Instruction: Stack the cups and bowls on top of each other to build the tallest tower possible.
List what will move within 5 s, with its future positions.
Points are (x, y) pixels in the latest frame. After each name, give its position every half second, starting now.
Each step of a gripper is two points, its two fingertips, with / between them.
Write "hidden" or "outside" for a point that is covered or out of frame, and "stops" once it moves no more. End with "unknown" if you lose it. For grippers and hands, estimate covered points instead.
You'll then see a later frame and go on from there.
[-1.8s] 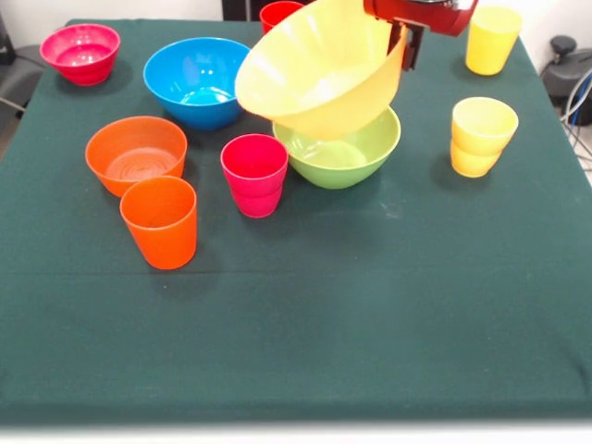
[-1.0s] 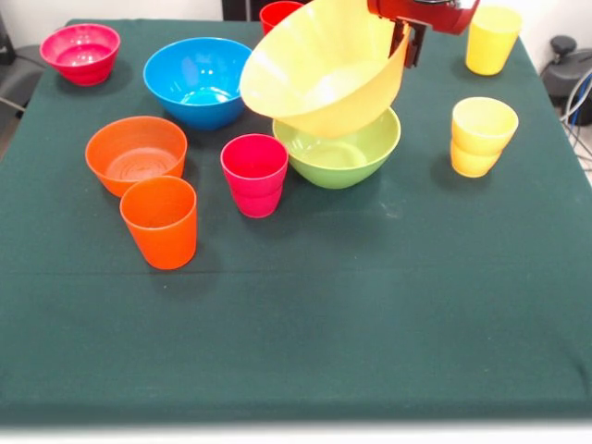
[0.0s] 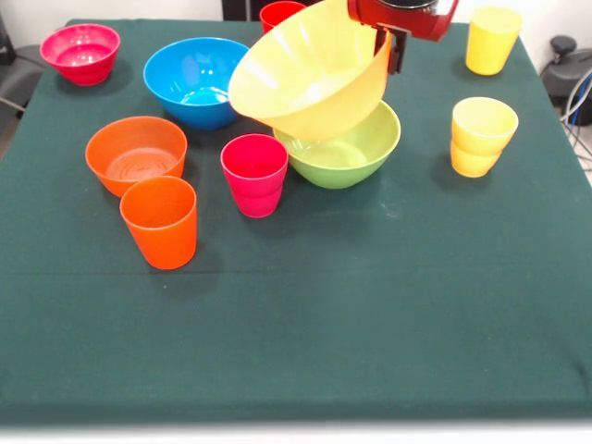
large yellow bowl: (312, 69) (313, 72) (314, 73) (324, 84) (333, 97) (334, 97) (334, 98) (339, 100) stops
robot gripper: (376, 66)/(394, 73) (376, 69)/(395, 76) (378, 69)/(396, 76) (372, 68)/(405, 78) (366, 66)/(413, 77) (368, 65)/(415, 76) (368, 66)/(416, 77) (389, 55)/(438, 66) outside outside outside

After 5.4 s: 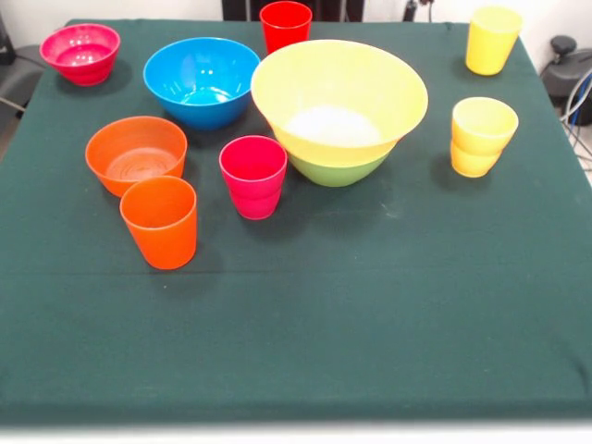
robot gripper: (425, 4)/(472, 7) outside outside outside outside (210, 0)/(250, 8) (209, 13)/(250, 23) (216, 33)/(257, 42) (212, 44)/(252, 52) (196, 45)/(235, 53) (178, 40)/(216, 48)

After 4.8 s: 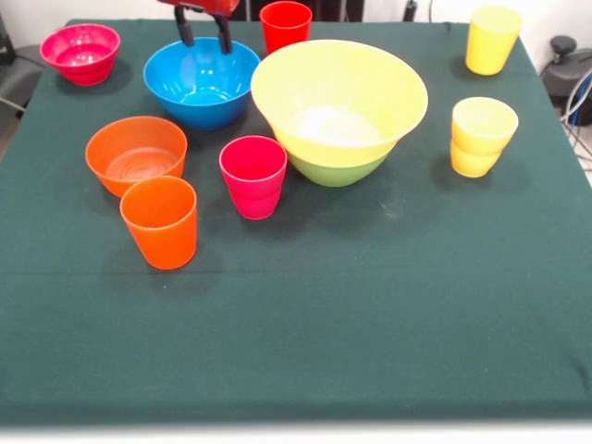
robot gripper: (188, 45)/(227, 53) (167, 35)/(206, 43) (147, 24)/(186, 32) (143, 27)/(181, 35) (155, 37)/(193, 43) (158, 36)/(195, 41) (142, 21)/(179, 27) (138, 16)/(174, 22) (140, 15)/(177, 22) (143, 16)/(181, 22) (151, 20)/(188, 25)

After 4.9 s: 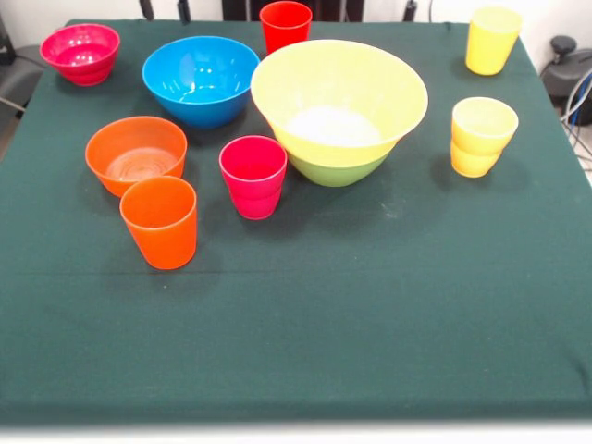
robot gripper: (149, 19)/(186, 24) (171, 30)/(207, 31) (185, 41)/(222, 40) (189, 43)/(225, 42) (181, 40)/(217, 40) (153, 19)/(186, 25) (159, 4)/(188, 9) (164, 0)/(190, 6) (164, 0)/(187, 3) outside (175, 0)/(195, 12)

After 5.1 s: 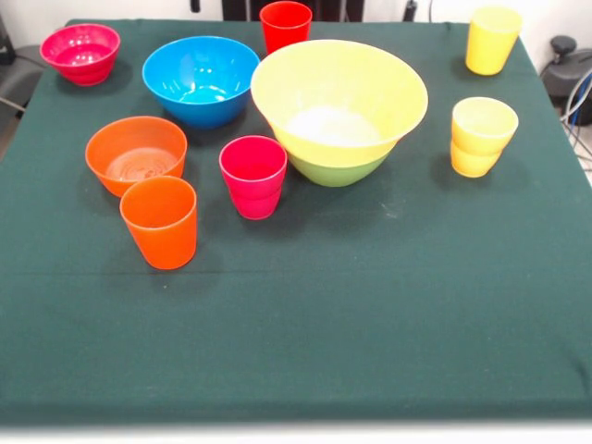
robot gripper: (175, 0)/(195, 12) (184, 0)/(204, 17) (184, 0)/(204, 18) (182, 0)/(201, 20) (177, 4)/(196, 25) (171, 11)/(190, 33) (178, 20)/(198, 42) (189, 24)/(209, 46) (184, 22)/(203, 45) (165, 13)/(185, 36) (157, 1)/(176, 24)

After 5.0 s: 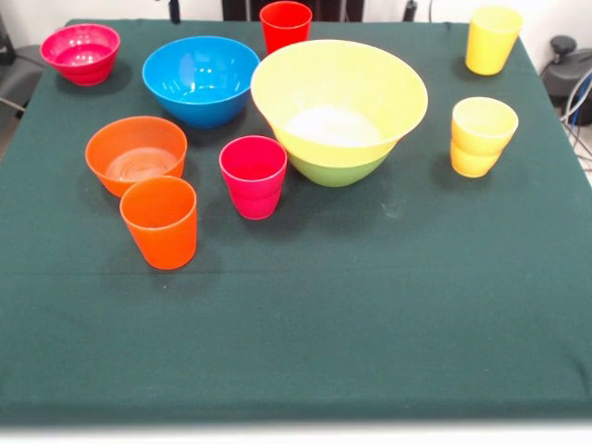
robot gripper: (156, 0)/(176, 23) (160, 9)/(180, 33) (167, 15)/(188, 40) (174, 16)/(195, 41) (169, 21)/(190, 46) (171, 32)/(191, 56) (176, 36)/(197, 60) (187, 40)/(210, 63) (197, 41)/(220, 65) stops

